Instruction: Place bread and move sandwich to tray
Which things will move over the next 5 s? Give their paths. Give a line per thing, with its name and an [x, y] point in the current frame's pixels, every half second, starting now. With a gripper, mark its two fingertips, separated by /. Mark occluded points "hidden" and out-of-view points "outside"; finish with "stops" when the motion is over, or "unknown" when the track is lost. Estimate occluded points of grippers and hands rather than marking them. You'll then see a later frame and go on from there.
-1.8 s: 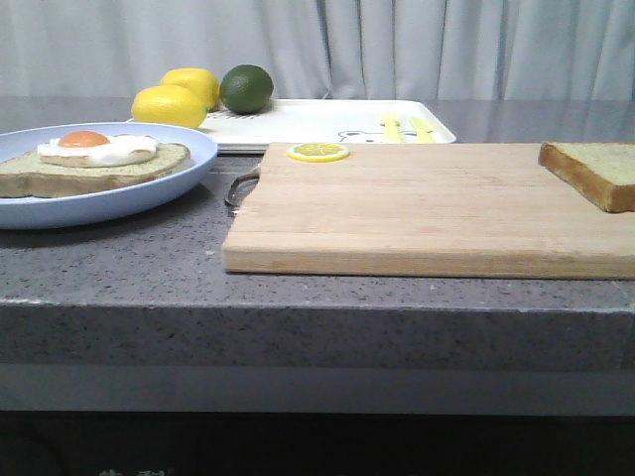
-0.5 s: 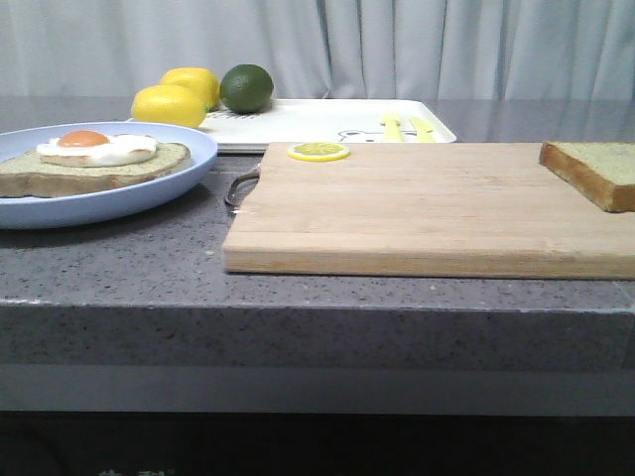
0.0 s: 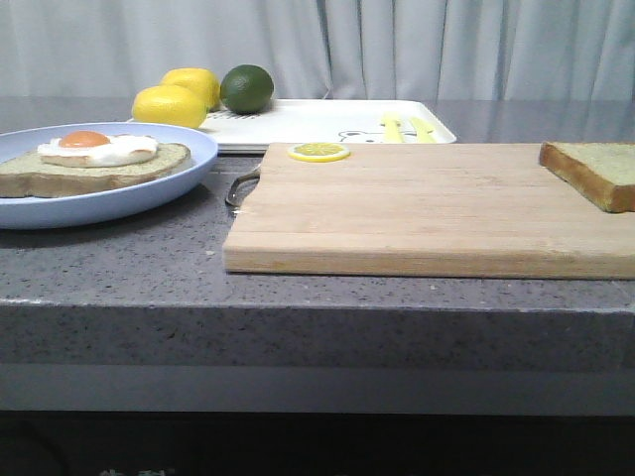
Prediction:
plain bread slice: [623, 174] [623, 174] [623, 174] [623, 174] [623, 174] [623, 174] [621, 173] [610, 171] [600, 168] [604, 127] hidden

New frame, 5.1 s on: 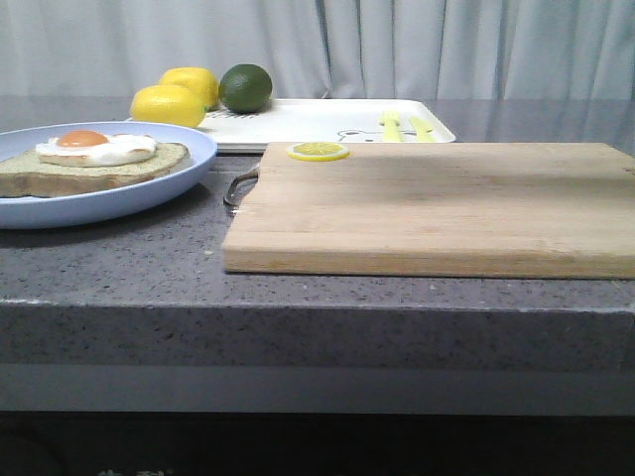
plain bread slice: hidden hidden [42, 98] [58, 109] [85, 124] stops
right gripper: outside outside [81, 52]/[105, 72] [96, 64]/[119, 89] [112, 15]/[172, 70] outside outside outside outside outside outside

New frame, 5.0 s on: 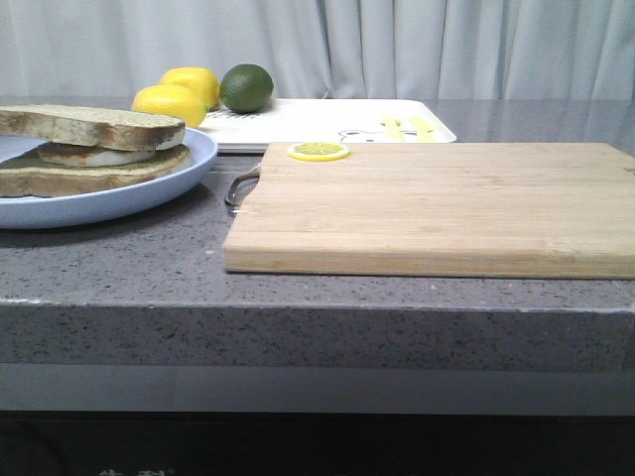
plain bread slice: [86, 126] [94, 110] hidden [251, 22] [242, 54] [242, 68] [247, 72] [252, 80] stops
light blue plate: [79, 176] [86, 161] [159, 45] [237, 58] [241, 95] [240, 105] [245, 107] [248, 114] stops
bread slice with fried egg: [89, 167] [96, 152] [170, 35] [248, 47] [251, 85] [249, 96] [254, 98] [258, 106] stops
yellow lemon: [168, 109] [168, 109] [168, 109] [168, 109] [166, 108] [161, 105] [157, 103] stops
left gripper: outside outside [83, 11]/[67, 29] [139, 60]/[124, 81] [152, 99]/[137, 115] [160, 111]/[147, 124] [152, 81]/[134, 94] [130, 31]/[101, 45] outside outside outside

